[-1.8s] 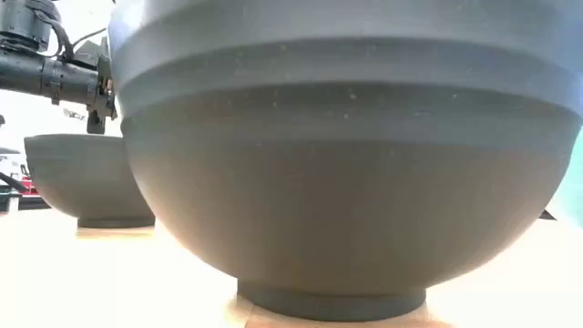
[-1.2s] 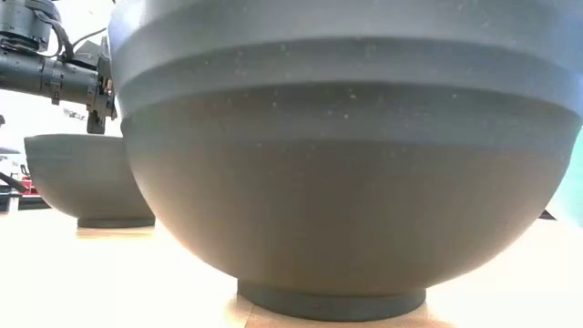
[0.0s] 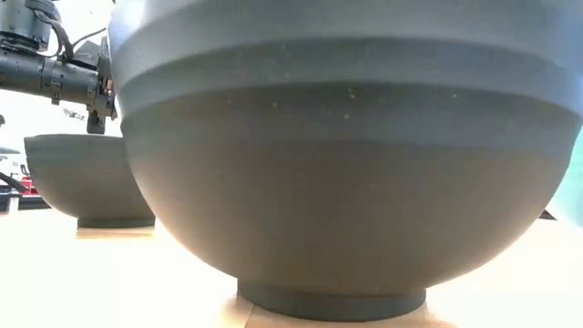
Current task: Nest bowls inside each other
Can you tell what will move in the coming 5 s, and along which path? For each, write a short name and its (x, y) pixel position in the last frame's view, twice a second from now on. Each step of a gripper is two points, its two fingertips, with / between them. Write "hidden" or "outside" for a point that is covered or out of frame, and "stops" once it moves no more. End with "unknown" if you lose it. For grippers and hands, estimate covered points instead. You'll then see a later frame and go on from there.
left gripper: (187, 102)/(187, 95) (186, 103)/(186, 96) (186, 104)/(186, 97) (185, 78)/(185, 69) (183, 42)/(183, 33) outside outside outside outside outside outside

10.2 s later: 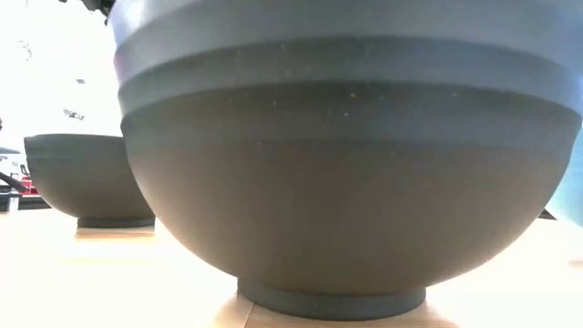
black ribbed bowl: (344, 150) (344, 150) (344, 150) (344, 150) (342, 149) (321, 138) (294, 146) (293, 182) (292, 178) (282, 174) (282, 174)
white speckled bowl: hidden hidden hidden hidden hidden hidden (299, 56) (295, 102) (296, 106) (283, 149) (283, 149)
right gripper: outside outside outside outside outside outside (308, 73)/(317, 78) (309, 109)/(318, 112) (326, 104)/(337, 108) (343, 122)/(362, 126) (407, 112)/(412, 111)

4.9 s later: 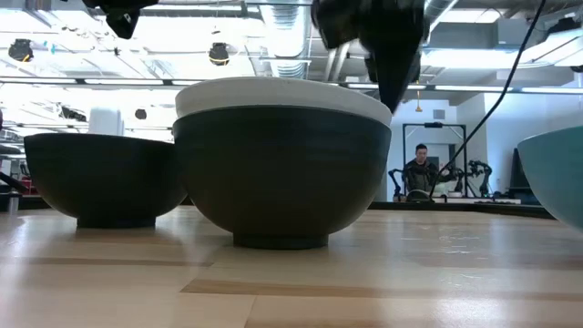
right gripper: (390, 113)/(395, 111) (474, 110)/(479, 108) (525, 108)/(532, 107) (547, 102)/(557, 102) (559, 121)/(574, 118) (560, 139)/(578, 135) (560, 155)/(579, 152) (537, 154)/(554, 152) (536, 157)/(559, 154) (544, 178)/(570, 170) (549, 186)/(566, 179)

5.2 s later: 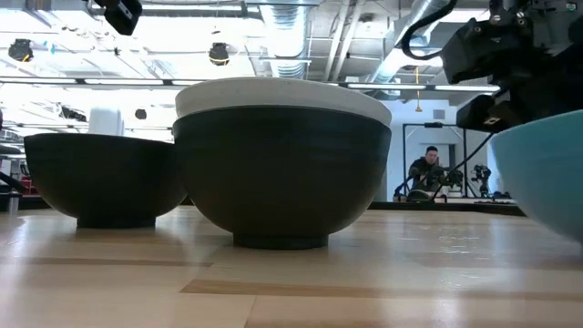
white speckled bowl: (283, 149) (283, 149) (283, 149) (283, 149) (283, 149) (283, 149) (287, 142) (287, 133) (280, 127) stops
teal bowl: (563, 175) (547, 126) (392, 26) (325, 14) (310, 25) (295, 37) (290, 74) (288, 105) (281, 98) stops
right gripper: (552, 184)/(563, 179) (521, 140)/(530, 136) outside outside outside (314, 50)/(323, 54) (311, 74)/(320, 78) (306, 96)/(316, 100) (301, 90)/(315, 95) (296, 79)/(318, 91) (294, 67)/(322, 86)

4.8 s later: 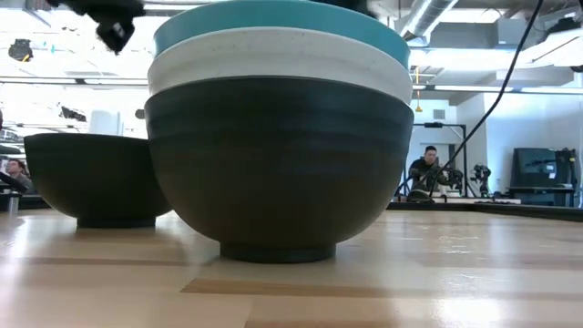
left gripper: outside outside (77, 80)/(106, 60) (83, 88)/(113, 66) (90, 92)/(119, 67) (91, 89)/(119, 62) (88, 87)/(117, 61) (82, 92)/(115, 71) (75, 104)/(112, 93) (67, 116)/(109, 116) (62, 123)/(108, 129)
right gripper: (295, 69)/(322, 87) (293, 65)/(321, 84) (292, 60)/(319, 81) (288, 50)/(316, 72) (282, 36)/(310, 58) (277, 26)/(304, 47) outside outside outside outside (330, 75)/(353, 86)

